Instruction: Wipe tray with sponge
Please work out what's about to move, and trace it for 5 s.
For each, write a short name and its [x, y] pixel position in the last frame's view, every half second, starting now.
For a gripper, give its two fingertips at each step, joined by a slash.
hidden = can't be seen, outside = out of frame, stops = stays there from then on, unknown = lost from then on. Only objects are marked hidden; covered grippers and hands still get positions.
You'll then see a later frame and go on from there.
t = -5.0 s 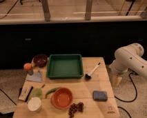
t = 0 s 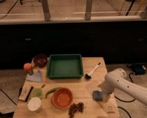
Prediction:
blue sponge: [100, 96] [100, 95] [100, 95] [99, 94] [99, 94] [99, 93] stops
robot's right gripper: [104, 102]/[99, 88] [103, 102]/[99, 89] [102, 100]/[99, 91] [100, 93]/[99, 91] [97, 96]/[95, 88] [98, 98]/[94, 86] [95, 93]/[93, 88] [93, 91]/[92, 88] [98, 96]/[95, 83] [100, 98]/[97, 83] [101, 100]/[97, 84]

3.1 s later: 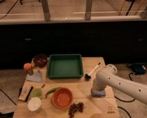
blue sponge: [98, 92] [98, 92] [98, 92] [98, 92] [98, 92] [97, 91] [96, 89] [95, 86] [93, 84] [92, 82] [91, 79]
robot's right gripper: [94, 92]/[93, 89] [93, 92]/[92, 86] [98, 97]/[95, 83] [100, 99]/[97, 83] [101, 100]/[97, 85] [99, 98]/[97, 89] [99, 94]/[98, 93] [99, 94]/[98, 93] [99, 91]/[99, 90] [99, 87]/[98, 86] [97, 82]/[96, 81]

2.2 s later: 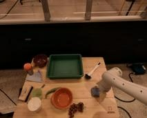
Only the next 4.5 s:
blue sponge: [98, 92] [97, 90] [96, 88] [94, 85] [93, 83] [92, 81] [90, 79] [89, 76] [88, 74] [86, 72]
robot's right gripper: [100, 100]/[97, 86] [99, 97]/[98, 91] [99, 94]/[98, 93] [99, 94]/[98, 93] [99, 89]/[99, 88] [97, 85]/[97, 84] [95, 81]/[95, 80] [92, 77]/[92, 76] [89, 74]/[89, 73] [87, 71]/[86, 70]

